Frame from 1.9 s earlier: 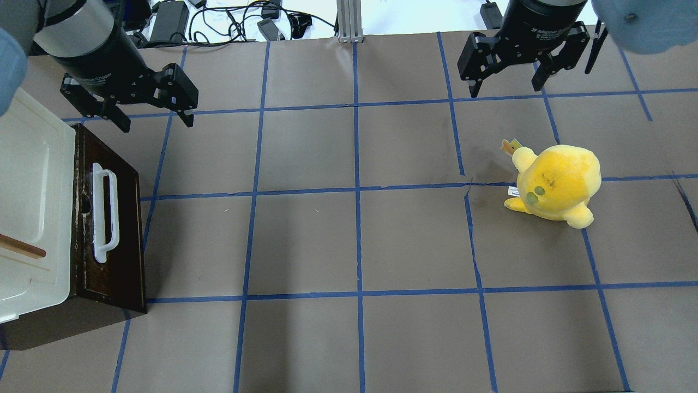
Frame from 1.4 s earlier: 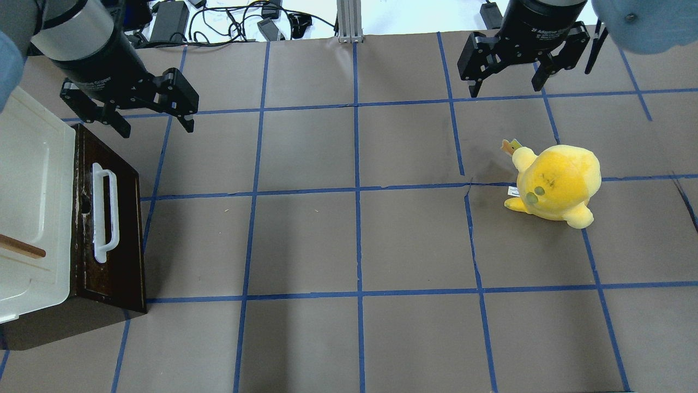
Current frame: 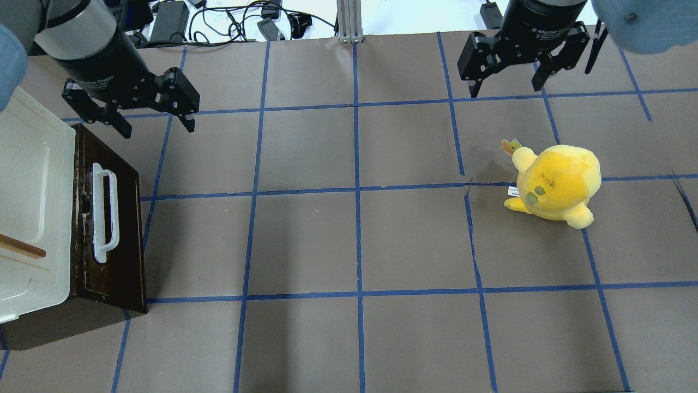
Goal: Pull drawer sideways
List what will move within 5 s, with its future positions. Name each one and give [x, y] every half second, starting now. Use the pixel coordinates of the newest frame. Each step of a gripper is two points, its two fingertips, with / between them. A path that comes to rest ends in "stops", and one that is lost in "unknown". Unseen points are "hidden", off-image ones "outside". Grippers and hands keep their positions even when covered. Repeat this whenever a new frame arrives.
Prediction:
robot's left gripper: [134, 134]/[191, 128] [137, 138]/[195, 129] [129, 143]/[188, 138] [137, 156]/[193, 152] [150, 164]/[201, 164] [137, 168]/[185, 174] [130, 172]/[173, 179] [110, 174]/[150, 181] [104, 182]/[137, 186] [107, 187]/[136, 190] [106, 192]/[136, 195]

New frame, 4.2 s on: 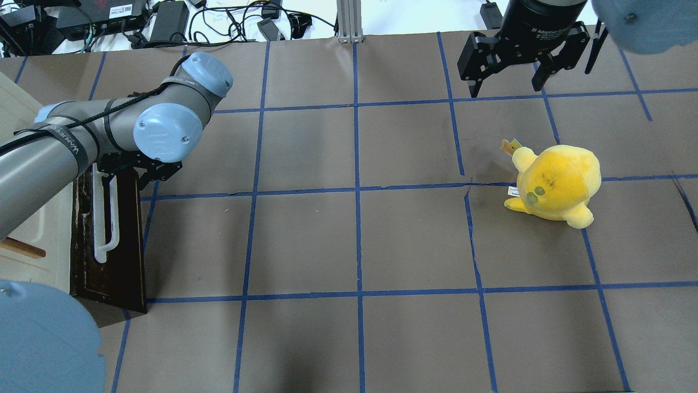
robot's left gripper: [105, 184]/[138, 187] [106, 190]/[136, 192] [106, 193]/[136, 196] [106, 198]/[137, 200] [107, 202]/[138, 205] [106, 206]/[135, 208] [106, 207]/[132, 209] [99, 208]/[124, 209] [100, 205]/[123, 206] [106, 207]/[121, 207] [107, 207]/[116, 208]

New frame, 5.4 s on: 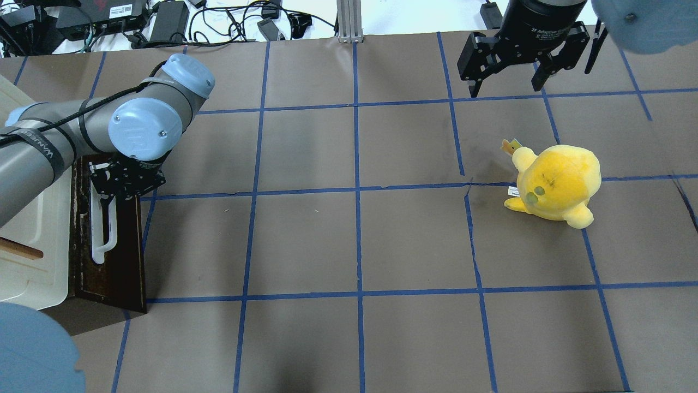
wooden drawer with white handle: [94, 215] [94, 215] [97, 215] [102, 215] [107, 215] [111, 215] [114, 214] [117, 214] [115, 215] stops
robot's left gripper: [105, 206]/[114, 207] [108, 206]/[117, 207] [114, 204]/[123, 204] [123, 201]/[132, 201] [130, 199]/[139, 199] [141, 198]/[149, 198] [148, 193]/[156, 193] [149, 190]/[157, 190] [147, 191]/[155, 191] [144, 193]/[153, 193] [143, 195]/[152, 195]

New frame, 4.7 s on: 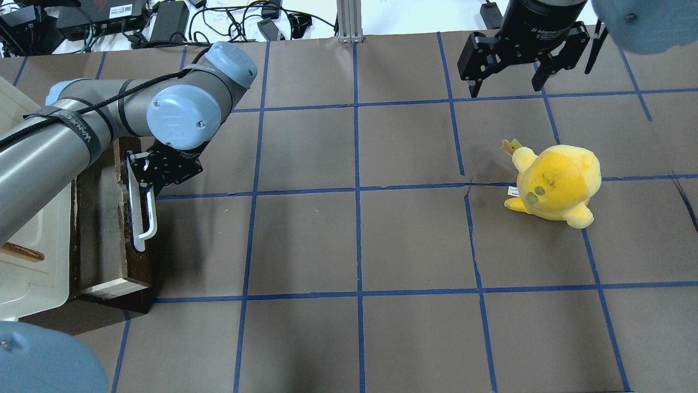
wooden drawer with white handle: [112, 216] [112, 218] [112, 218] [112, 218] [112, 217] [114, 217] [115, 215] [118, 214] [123, 212] [127, 211] [129, 210]
robot's left gripper: [143, 194]/[152, 194] [143, 196]/[151, 197] [142, 199]/[151, 200] [144, 197]/[152, 197] [143, 197]/[152, 198] [146, 198]/[155, 198] [149, 196]/[158, 196] [157, 193]/[165, 193] [167, 191]/[175, 191] [176, 188]/[184, 188] [182, 188]/[190, 188]

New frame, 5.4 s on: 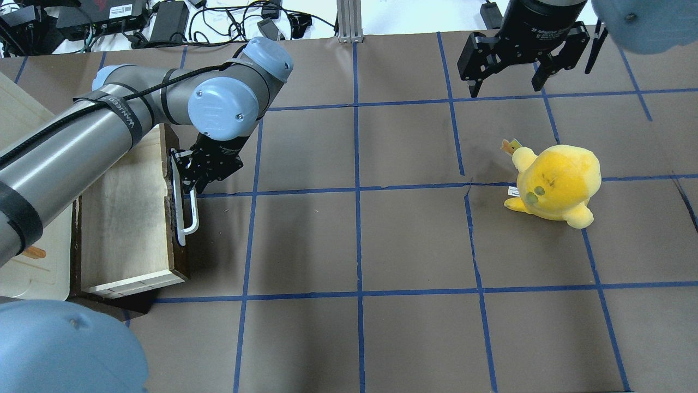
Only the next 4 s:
robot's left gripper: [186, 191]/[196, 191] [186, 187]/[223, 185] [203, 148]/[252, 146] [195, 115]/[248, 106] [154, 98]/[208, 85] [142, 108]/[196, 98] [143, 118]/[197, 109] [147, 118]/[202, 111] [153, 120]/[208, 113]

